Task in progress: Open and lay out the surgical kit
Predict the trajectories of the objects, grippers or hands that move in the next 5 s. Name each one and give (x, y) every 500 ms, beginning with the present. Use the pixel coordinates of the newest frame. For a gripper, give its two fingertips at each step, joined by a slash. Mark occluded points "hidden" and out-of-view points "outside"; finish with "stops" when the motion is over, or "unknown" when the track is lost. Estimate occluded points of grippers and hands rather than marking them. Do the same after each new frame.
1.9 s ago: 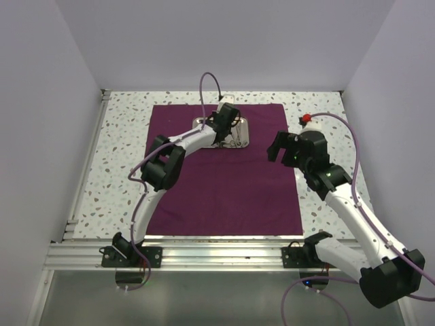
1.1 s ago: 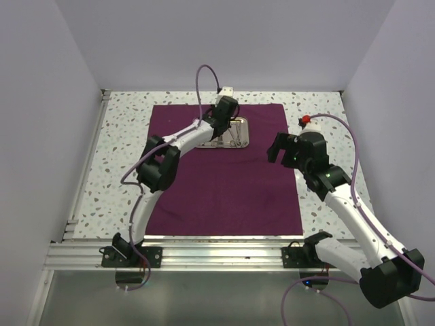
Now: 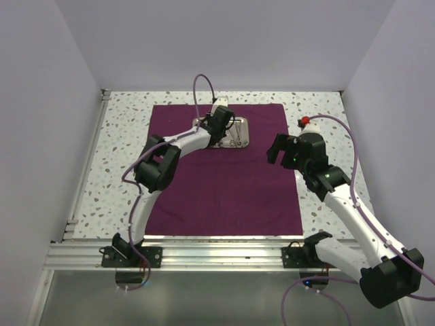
pointed steel tweezers: hidden (218, 133) (217, 134) (196, 152) (184, 177) (177, 202) (175, 210) stops
robot's left gripper: (214, 129)/(219, 130) (218, 130)/(221, 130) (219, 128)/(219, 128) (199, 129)/(199, 129) (179, 192)/(179, 192) (168, 194)/(185, 191) (200, 146)/(210, 145) (215, 132)/(222, 132) (209, 136)/(217, 136) (211, 134)/(218, 134) (216, 137)/(216, 137)

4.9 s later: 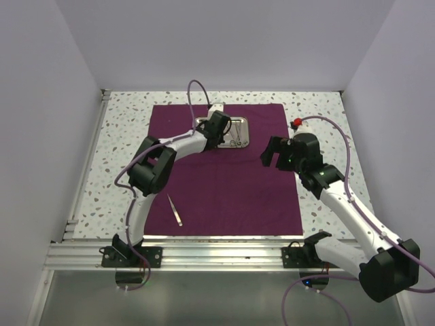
robot's left gripper: (216, 138)/(216, 138) (206, 131)/(206, 131) (179, 191)/(179, 191) (178, 214)/(179, 214) (169, 218)/(187, 213) (192, 159)/(212, 156) (215, 123)/(233, 124) (216, 133)/(229, 134) (223, 133)/(223, 133) (214, 125)/(214, 125) (188, 192)/(188, 192)

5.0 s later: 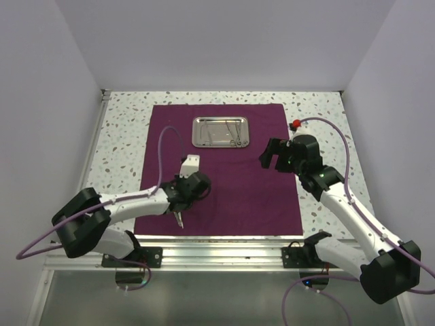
robot's left gripper: (189, 189)/(189, 189) (184, 214)/(184, 214) (169, 222)/(177, 220) (182, 213)/(193, 211) (192, 157)/(203, 155) (201, 125)/(206, 124) (197, 114)/(201, 114) (198, 119)/(201, 119) (200, 122)/(201, 122) (201, 121)/(201, 121) (201, 102)/(201, 102)

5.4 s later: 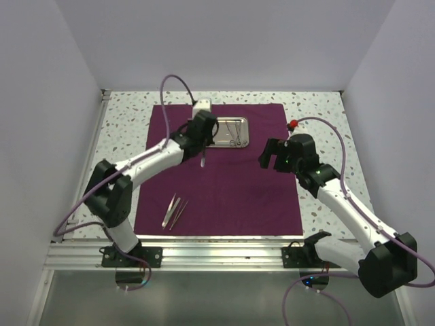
steel scalpel handle: (203, 151) (213, 205) (215, 220) stops
robot's left gripper: (207, 137)/(207, 137) (217, 195)/(217, 195) (208, 201)/(224, 199) (201, 146)/(214, 143) (201, 114)/(208, 113) (201, 119)/(207, 119) (200, 121)/(205, 121) (203, 120)/(203, 120) (202, 120)/(202, 120) (200, 120)/(207, 120) (203, 124)/(209, 123)

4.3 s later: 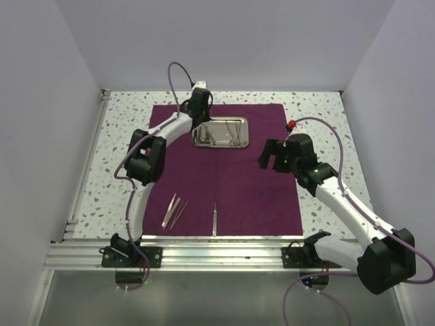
steel scalpel handle: (209, 132) (209, 132) (208, 132) (208, 132) (207, 132) (207, 129) (202, 125) (206, 188) (213, 209) (218, 218) (218, 218)
robot's left gripper: (202, 116)/(206, 116) (201, 123)/(207, 123) (203, 124)/(208, 123) (204, 122)/(208, 121) (207, 120)/(207, 120) (208, 119)/(208, 119) (202, 107)/(202, 107) (209, 171)/(209, 171) (218, 201)/(218, 201) (223, 182)/(239, 182) (206, 127)/(219, 126)

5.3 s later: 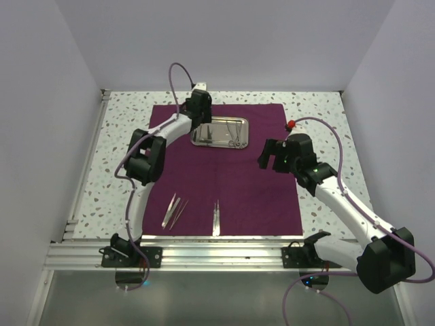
steel scalpel handle: (200, 130) (200, 130) (202, 133) (202, 133) (202, 133) (202, 132) (202, 131) (200, 127) (194, 144) (208, 204) (213, 220)
robot's left gripper: (197, 117)/(209, 117) (197, 117)/(207, 117) (197, 121)/(206, 121) (200, 119)/(208, 120) (199, 124)/(206, 125) (203, 122)/(207, 122) (204, 121)/(204, 121) (200, 115)/(200, 115) (196, 130)/(196, 130) (211, 188)/(211, 188) (205, 200)/(224, 198)

